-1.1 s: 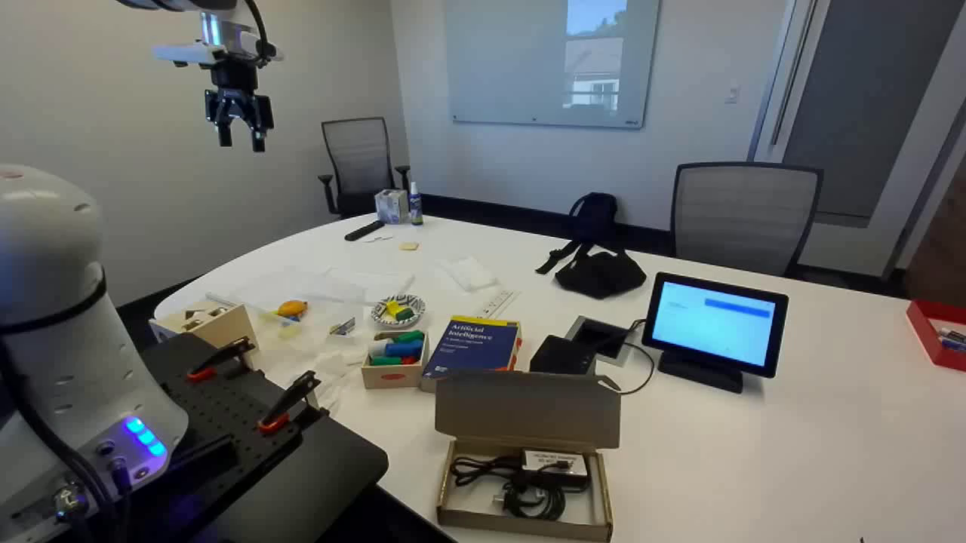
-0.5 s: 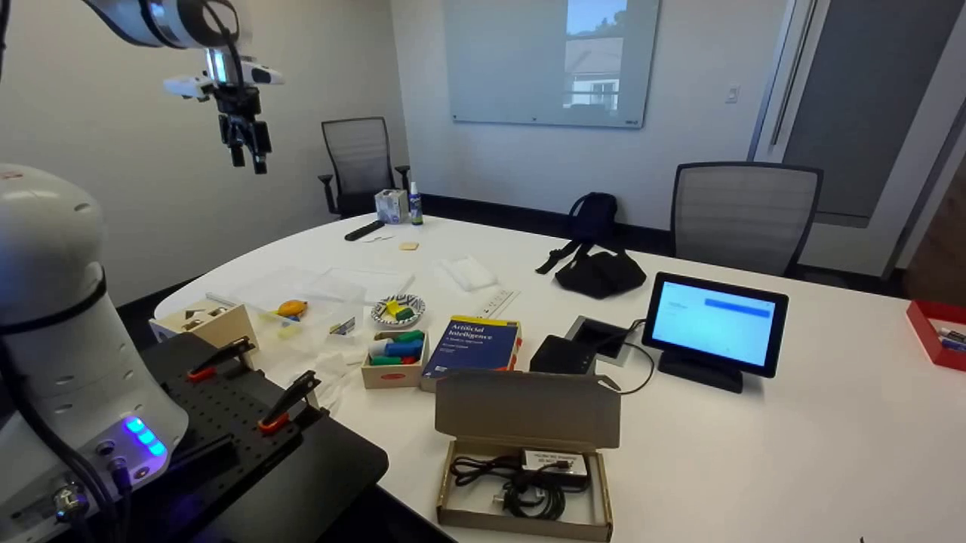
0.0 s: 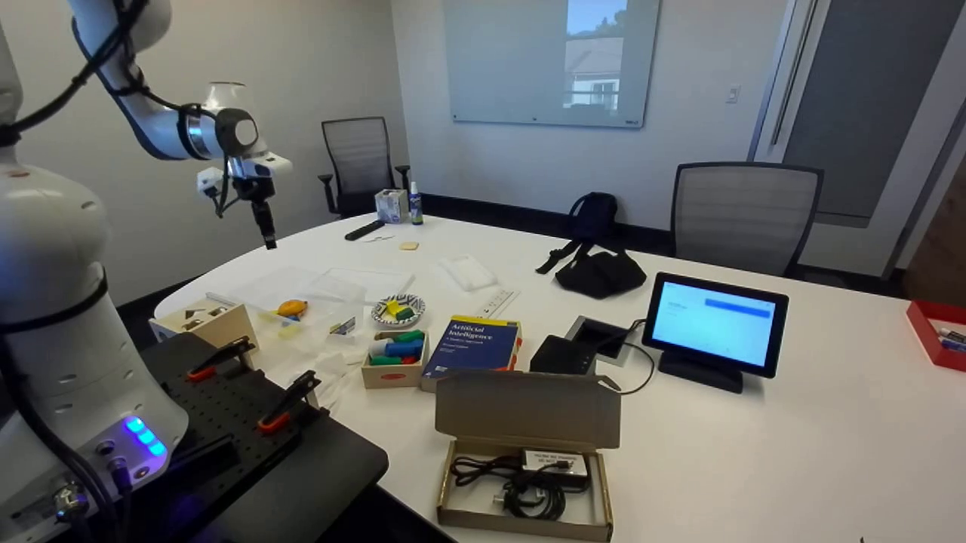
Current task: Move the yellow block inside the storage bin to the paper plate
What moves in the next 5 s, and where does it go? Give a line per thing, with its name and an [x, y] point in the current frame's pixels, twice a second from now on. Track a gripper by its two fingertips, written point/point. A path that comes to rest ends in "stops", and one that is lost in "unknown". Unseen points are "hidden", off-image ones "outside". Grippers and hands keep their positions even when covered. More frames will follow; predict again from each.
yellow block: [290, 330] [290, 330] [290, 330] [290, 330] [299, 325] [308, 319] [322, 304] [351, 262] [370, 276] [388, 293] [392, 308]
black two-finger gripper: [270, 250]/[273, 244] [303, 297]/[312, 279] [312, 318]/[332, 298] [311, 336]/[339, 317] [310, 330]/[332, 315] [310, 324]/[325, 313] [317, 308]/[327, 301] [345, 265]/[354, 258] [364, 277]/[374, 270] [382, 293]/[393, 286] [368, 288]/[391, 273]

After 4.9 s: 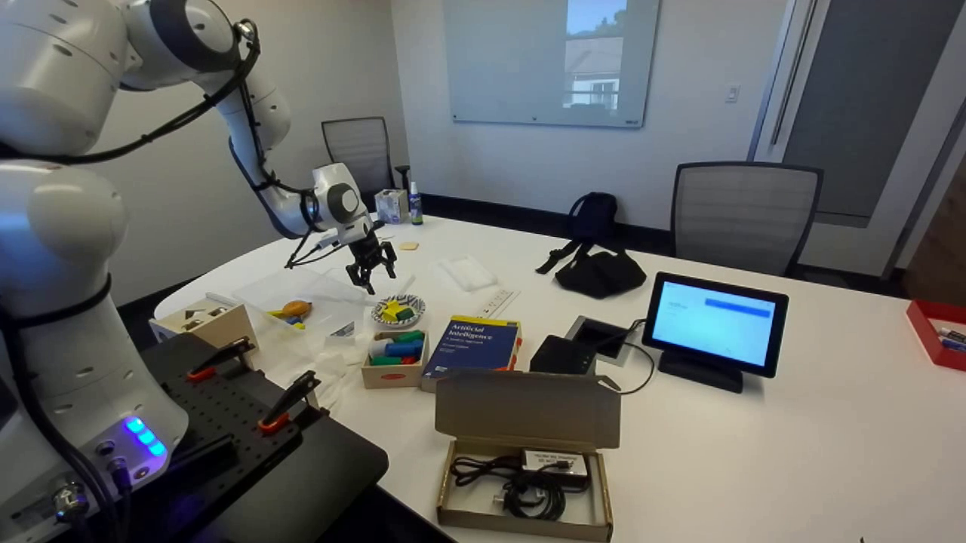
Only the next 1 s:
black two-finger gripper: [371, 293]/[394, 278] [344, 259]/[369, 241] [302, 228]/[332, 213]

